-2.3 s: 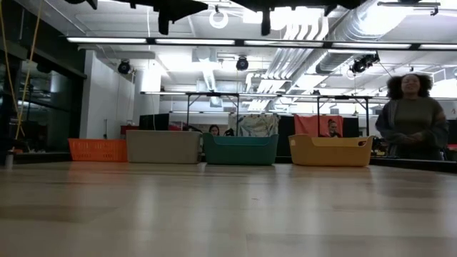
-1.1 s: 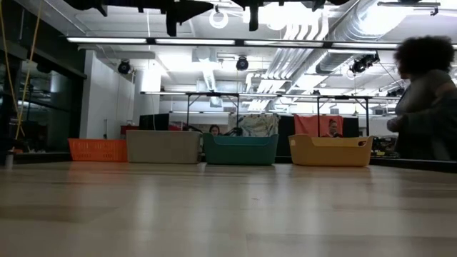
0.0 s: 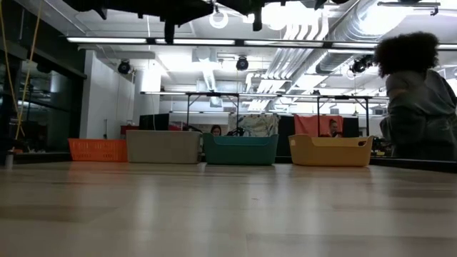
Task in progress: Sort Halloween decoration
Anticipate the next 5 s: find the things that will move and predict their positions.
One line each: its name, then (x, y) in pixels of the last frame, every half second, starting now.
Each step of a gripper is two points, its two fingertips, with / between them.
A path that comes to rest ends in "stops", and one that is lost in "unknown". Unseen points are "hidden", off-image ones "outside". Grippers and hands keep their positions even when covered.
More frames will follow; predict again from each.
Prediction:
robot's left gripper: (213, 10)/(213, 10) (136, 84)/(136, 84) (122, 132)/(122, 132) (117, 131)/(125, 130) (152, 66)/(158, 58) (152, 1)/outside (39, 88)/(17, 78) outside outside outside outside
robot's right gripper: outside/(217, 0) outside/(234, 5) outside/(234, 10) outside/(234, 12) outside/(258, 1) outside/(269, 18) (265, 5)/(271, 23) (265, 6)/(271, 24) (267, 10)/(273, 27) stops

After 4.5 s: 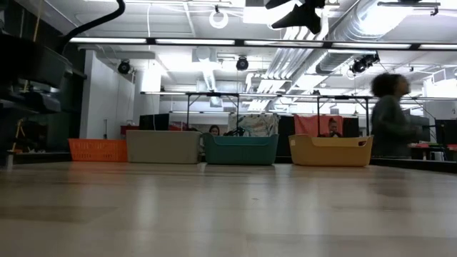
robot's left gripper: outside outside (181, 59)/(181, 59) outside outside (207, 12)/(207, 12) (138, 96)/(138, 96) (119, 134)/(120, 134) (114, 134)/(120, 135) (137, 89)/(144, 86) (175, 58)/(180, 51)
robot's right gripper: (267, 10)/(273, 27) (267, 10)/(273, 27) (267, 10)/(273, 27) outside/(260, 15) (248, 3)/(255, 20) (248, 2)/(254, 19) (248, 3)/(255, 20) (249, 5)/(256, 22) (249, 7)/(257, 24) (250, 9)/(258, 26) (252, 16)/(261, 31)

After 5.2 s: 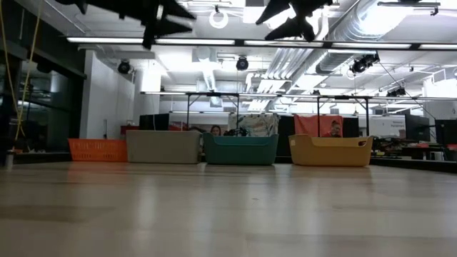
robot's left gripper: (192, 30)/(196, 20) (208, 12)/outside (209, 11)/outside (209, 11)/outside (209, 12)/(211, 1) (209, 13)/(210, 2) (207, 13)/(209, 2) (206, 2)/outside (205, 5)/outside (220, 7)/outside (233, 16)/(236, 9)
robot's right gripper: (257, 25)/(266, 39) (286, 51)/(293, 64) (287, 42)/(289, 59) outside outside outside outside (344, 75)/(344, 75) (241, 33)/(241, 33) (237, 19)/(237, 19) (235, 16)/(235, 16)

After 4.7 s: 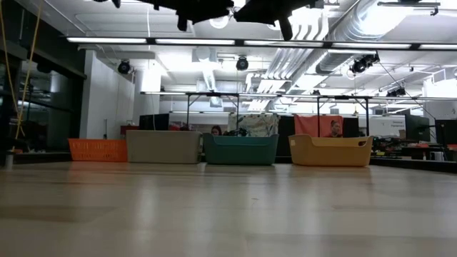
robot's left gripper: (229, 11)/(233, 4) (233, 13)/(236, 5) (234, 11)/(235, 9) (228, 20)/(228, 20) (146, 59)/(146, 59) (105, 115)/(105, 115) (105, 131)/(106, 132) (105, 125)/(116, 126) (171, 45)/(177, 33) outside (196, 6)/outside
robot's right gripper: (236, 19)/(236, 19) (235, 15)/(235, 15) (234, 14)/(234, 14) (237, 13)/(240, 20) (265, 30)/(274, 42) (268, 40)/(278, 50) (268, 41)/(279, 51) (269, 43)/(280, 52) (270, 37)/(274, 50) (328, 5)/(326, 42) outside

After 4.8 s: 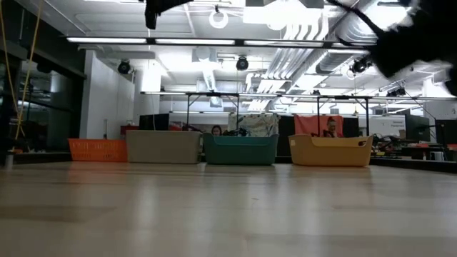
robot's left gripper: outside (200, 1)/outside outside (198, 4)/outside outside (224, 1)/outside outside outside outside outside outside
robot's right gripper: outside outside outside outside (331, 89)/(331, 89) outside outside outside outside outside outside

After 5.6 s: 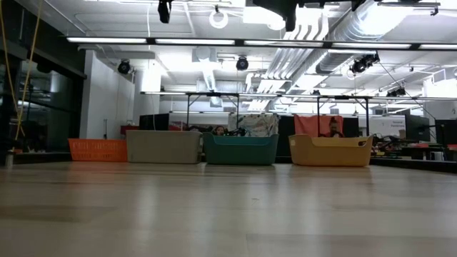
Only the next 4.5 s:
robot's left gripper: outside (135, 87)/(135, 87) (112, 121)/(112, 121) (106, 135)/(107, 136) (102, 136)/(111, 138) (106, 120)/(118, 122) (159, 50)/(166, 41) outside outside outside
robot's right gripper: outside/(253, 2) (253, 0)/(255, 19) (253, 2)/(255, 21) (255, 12)/(258, 30) (255, 12)/(258, 29) (255, 12)/(258, 29) (255, 12)/(258, 29) outside/(255, 15) outside outside

